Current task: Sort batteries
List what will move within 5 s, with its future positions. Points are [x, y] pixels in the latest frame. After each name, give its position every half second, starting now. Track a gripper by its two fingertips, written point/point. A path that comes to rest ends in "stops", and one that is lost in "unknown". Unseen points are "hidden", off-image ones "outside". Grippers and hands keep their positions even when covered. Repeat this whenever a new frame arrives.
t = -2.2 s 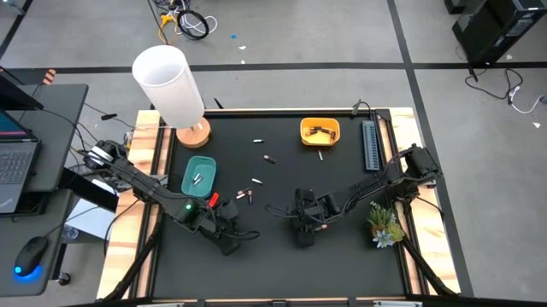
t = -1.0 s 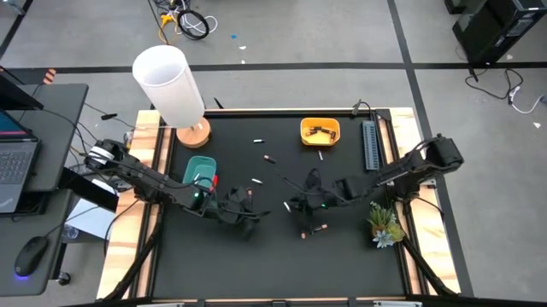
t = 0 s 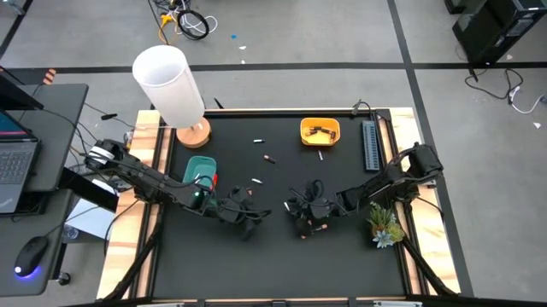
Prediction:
silver battery: [287, 206] [287, 206] [287, 205] [286, 204] [282, 202] [271, 194] [268, 173] [275, 158] stops
left gripper: [257, 216]/[251, 229] [257, 216]/[251, 230] [256, 217]/[250, 230] [256, 217]/[250, 230] [256, 216]/[250, 229] [258, 211]/[253, 224] [269, 193]/[266, 203] [281, 171]/[282, 177] [286, 163]/[287, 169] stops
right gripper: [286, 202]/[290, 212] [286, 202]/[289, 211] [286, 202]/[288, 209] [285, 201]/[286, 207] [280, 200]/[281, 205] [269, 192]/[270, 197] [266, 171]/[267, 176] [273, 156]/[273, 160] stops

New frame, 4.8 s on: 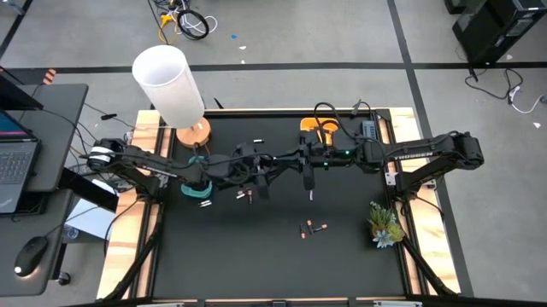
silver battery: [277, 158] [278, 159] [279, 159] [278, 161] [278, 162] [279, 163] [280, 164] [282, 165] [280, 172] [265, 177] [256, 182]
left gripper: [285, 161]/[286, 168] [284, 159]/[285, 167] [283, 157]/[285, 166] [283, 159]/[285, 168] [284, 162]/[285, 170] [284, 162]/[285, 171] [284, 163]/[285, 171] [281, 162]/[282, 171] [266, 166]/[267, 176] [246, 175]/[244, 186] [247, 177]/[244, 188]
right gripper: [275, 155]/[275, 160] [276, 156]/[276, 161] [278, 157]/[278, 162] [278, 158]/[278, 164] [278, 160]/[278, 165] [279, 161]/[279, 166] [280, 161]/[280, 166] [281, 163]/[281, 168] [278, 171]/[278, 175] [263, 175]/[264, 179] [256, 179]/[256, 184]

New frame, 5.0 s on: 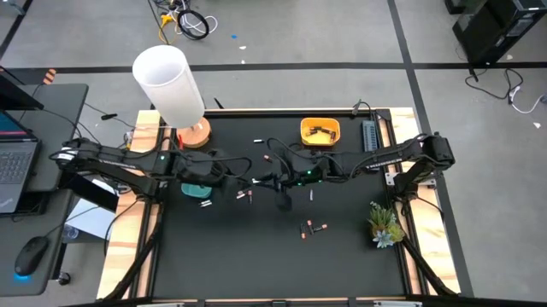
silver battery: [256, 182] [256, 181] [257, 178] [257, 176] [256, 173] [256, 170] [236, 169] [213, 167] hidden hidden hidden
left gripper: [247, 177]/[244, 188] [249, 176]/[246, 188] [254, 173]/[252, 183] [256, 172]/[254, 179] [256, 171]/[255, 175] [255, 168]/[255, 171] [235, 166]/[235, 171] [213, 165]/[212, 169] [203, 180]/[203, 186] [221, 182]/[218, 193] [234, 195]/[230, 206]
right gripper: [256, 179]/[256, 184] [256, 178]/[256, 183] [256, 176]/[257, 181] [256, 173]/[257, 179] [256, 171]/[257, 177] [256, 164]/[256, 177] [264, 153]/[262, 165] [266, 156]/[264, 168] [268, 159]/[267, 171] [273, 165]/[271, 177] [280, 172]/[278, 183]

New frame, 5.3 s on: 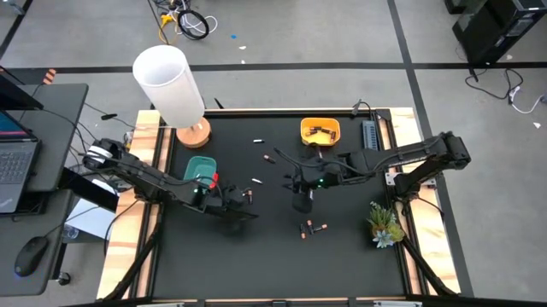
left gripper: [242, 202]/[237, 213] [245, 200]/[240, 211] [248, 198]/[244, 209] [256, 198]/[252, 209] [260, 198]/[256, 209] [258, 197]/[253, 208] [255, 173]/[253, 185] [256, 166]/[255, 179] stops
right gripper: [284, 176]/[283, 186] [287, 173]/[285, 183] [287, 173]/[285, 183] [278, 160]/[277, 171] [278, 153]/[276, 160] [295, 175]/[294, 181] [308, 178]/[308, 186] [310, 182]/[312, 192] [310, 187]/[313, 198] stops

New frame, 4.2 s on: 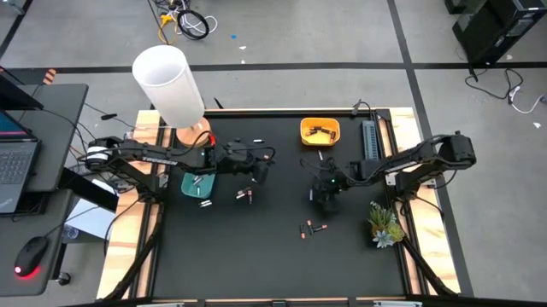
silver battery: [311, 195] [311, 195] [311, 195] [309, 193] [303, 188] [297, 183] [280, 170] [278, 160] [278, 161] [277, 165] hidden
left gripper: [259, 164]/[258, 177] [259, 164]/[258, 177] [260, 164]/[259, 177] [262, 164]/[261, 177] [266, 166]/[265, 180] [270, 168]/[270, 182] [271, 162]/[272, 171] [278, 157]/[279, 166] [283, 158]/[283, 163] [282, 159]/[282, 164] [231, 162]/[231, 166]
right gripper: [310, 189]/[313, 200] [310, 191]/[312, 200] [310, 192]/[311, 199] [307, 191]/[309, 197] [302, 185]/[304, 191] [297, 180]/[298, 186] [280, 166]/[281, 172] [277, 154]/[278, 162] [277, 153]/[276, 168] [281, 148]/[280, 165] [299, 143]/[297, 157]

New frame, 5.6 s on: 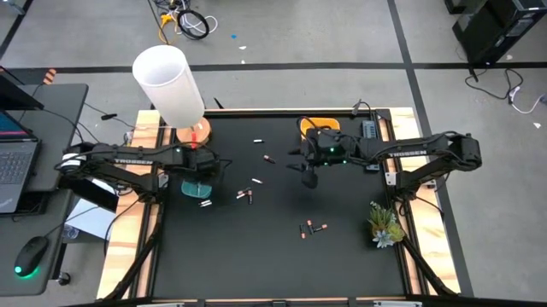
silver battery: [206, 205] [206, 205] hidden [206, 205] [206, 205] [207, 206] [207, 208] [208, 211] hidden [220, 214] hidden
left gripper: [203, 175]/[202, 179] [208, 177]/[205, 184] [215, 201]/[211, 209] [208, 200]/[205, 209] [206, 200]/[204, 210] [207, 202]/[205, 211] [209, 205]/[207, 212] [210, 207]/[209, 213] [217, 210]/[217, 215] [230, 219]/[230, 223] [240, 230]/[238, 235]

